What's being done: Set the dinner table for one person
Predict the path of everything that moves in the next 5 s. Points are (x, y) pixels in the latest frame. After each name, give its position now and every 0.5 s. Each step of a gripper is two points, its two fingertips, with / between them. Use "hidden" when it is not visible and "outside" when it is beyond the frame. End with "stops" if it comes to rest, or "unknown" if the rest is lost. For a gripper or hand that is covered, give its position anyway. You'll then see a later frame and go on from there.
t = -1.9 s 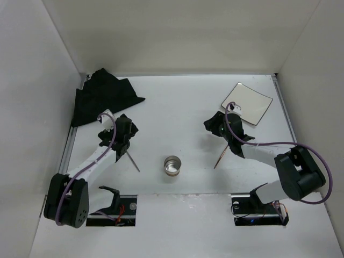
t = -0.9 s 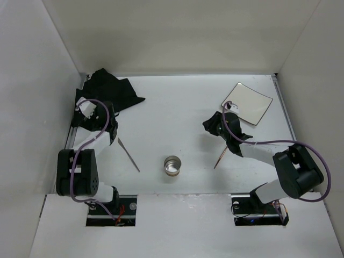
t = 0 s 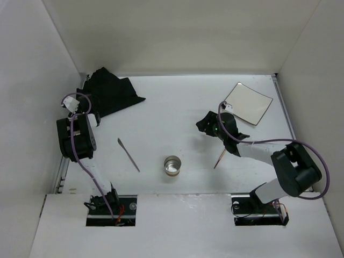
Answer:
black cloth placemat: (105, 96) (114, 85) (113, 87) (112, 88) (113, 87) (143, 88) (165, 93) (175, 95) stops
robot's left gripper: (83, 118)/(87, 111) (110, 105)/(112, 103) (152, 110)/(154, 109) (96, 107)/(102, 98) (98, 109)/(100, 106) (147, 107)/(148, 105) (173, 118)/(182, 112) (151, 117)/(166, 109) (136, 128)/(145, 123) (136, 132)/(144, 124) (136, 131)/(144, 124)
robot's right gripper: (197, 123)/(204, 126) (200, 119)/(207, 122) (201, 119)/(208, 122) (200, 120)/(208, 123) (195, 123)/(203, 126) (196, 123)/(204, 125) (199, 120)/(206, 123) (194, 120)/(198, 120) (166, 99)/(178, 97) (155, 97)/(165, 91) (161, 98)/(166, 94)

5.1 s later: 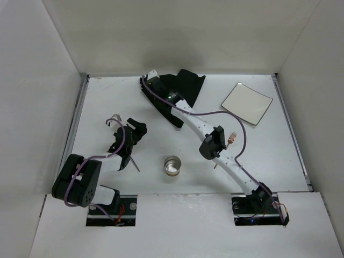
black cloth placemat: (175, 95) (171, 94) (176, 97) (181, 99) (183, 101) (184, 101) (180, 104) (174, 114) stops
robot's left gripper: (136, 132)/(144, 124) (140, 129)/(149, 123) (151, 118)/(159, 115) (173, 107)/(184, 107) (178, 104)/(188, 107) (182, 102)/(184, 103) (150, 105)/(152, 104) (133, 131)/(139, 128) (135, 133)/(144, 129) (134, 136)/(143, 131) (136, 136)/(144, 132)
robot's right gripper: (163, 95)/(164, 95) (175, 82)/(175, 82) (197, 101)/(197, 101) (206, 110)/(206, 110) (208, 115)/(209, 115) (209, 117)/(209, 117) (212, 119)/(212, 120) (214, 130)/(215, 131) (217, 126)/(225, 131) (212, 139)/(214, 139) (217, 125)/(222, 129)

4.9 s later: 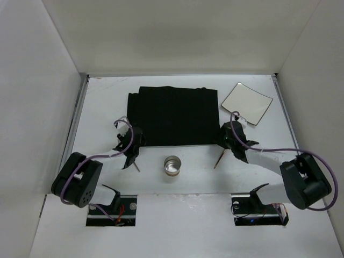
white square plate: (247, 103) (247, 103) (247, 103) (246, 102) (246, 100) (247, 102) (228, 87) (183, 104) (171, 111) (172, 113) (174, 113)
robot's left gripper: (135, 139)/(143, 134) (144, 130)/(153, 127) (139, 133)/(153, 128) (128, 132)/(144, 124) (128, 133)/(145, 125) (129, 133)/(145, 124) (128, 133)/(144, 124) (123, 133)/(139, 123) stops
robot's right gripper: (213, 137)/(217, 139) (247, 112)/(251, 117) (257, 122)/(259, 129) (256, 116)/(256, 121) (256, 114)/(256, 114) (258, 117)/(258, 117) (249, 101)/(249, 101) (199, 111)/(199, 111) (189, 121)/(189, 121) (192, 120)/(192, 120) (196, 116)/(197, 121)

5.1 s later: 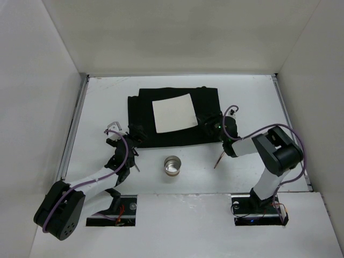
metal cup: (172, 166) (172, 166) (172, 166) (172, 166) (172, 166) (172, 166) (172, 163) (180, 140) (204, 92) (207, 94) (207, 95)
robot's left gripper: (125, 135)/(140, 126) (125, 135)/(141, 126) (125, 135)/(141, 126) (126, 135)/(142, 126) (126, 135)/(142, 126) (128, 136)/(144, 128) (128, 136)/(144, 127) (129, 135)/(145, 127) (135, 134)/(151, 127) (136, 134)/(154, 127) (139, 133)/(156, 126)
robot's right gripper: (197, 115)/(199, 121) (199, 123)/(203, 127) (196, 124)/(199, 126) (195, 128)/(195, 128) (195, 128)/(200, 130) (178, 149)/(183, 146) (178, 158)/(183, 155) (183, 132)/(183, 132) (215, 92)/(215, 92) (215, 94)/(215, 94) (214, 88)/(223, 91)

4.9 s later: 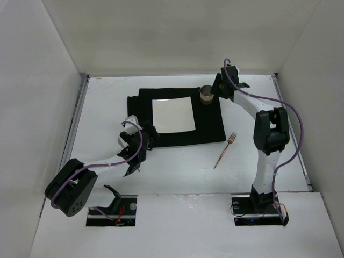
copper fork: (225, 150) (225, 150) (225, 150) (225, 150) (225, 150) (225, 149) (217, 154) (189, 138) (159, 127) (146, 121) (147, 121)
robot's left gripper: (137, 133)/(154, 126) (160, 128)/(178, 128) (201, 139)/(209, 142) (217, 148)/(227, 154) (217, 152)/(224, 156) (221, 153)/(223, 155) (213, 158)/(214, 159) (173, 135)/(175, 135) (147, 122)/(149, 121) (146, 124)/(149, 124) (141, 122)/(152, 121)
robot's right gripper: (212, 91)/(219, 94) (225, 98)/(225, 98) (230, 110)/(230, 110) (238, 116)/(239, 116) (238, 117)/(239, 118) (236, 117)/(238, 118) (239, 116)/(240, 117) (242, 117)/(244, 118) (232, 122)/(234, 123) (230, 122)/(232, 123) (225, 121)/(227, 123)

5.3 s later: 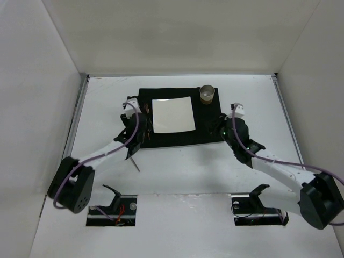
silver knife: (128, 155) (128, 155) (128, 155) (128, 155) (130, 154) (147, 143) (188, 114) (201, 119) stops
robot's left gripper: (134, 121)/(146, 118) (102, 129)/(110, 120) (98, 129)/(106, 119) (97, 128)/(106, 118) (91, 131)/(98, 120) (90, 131)/(98, 120) (120, 130)/(130, 122) (129, 132)/(139, 126) (130, 132)/(140, 125) (134, 130)/(151, 122) (117, 131)/(133, 120)
robot's right gripper: (206, 123)/(208, 123) (148, 150)/(151, 148) (134, 159)/(138, 155) (133, 161)/(137, 158) (135, 159)/(135, 159) (144, 156)/(144, 156) (193, 123)/(193, 123) (203, 126)/(203, 126) (201, 122)/(203, 122) (202, 112)/(212, 113) (226, 125)/(228, 126)

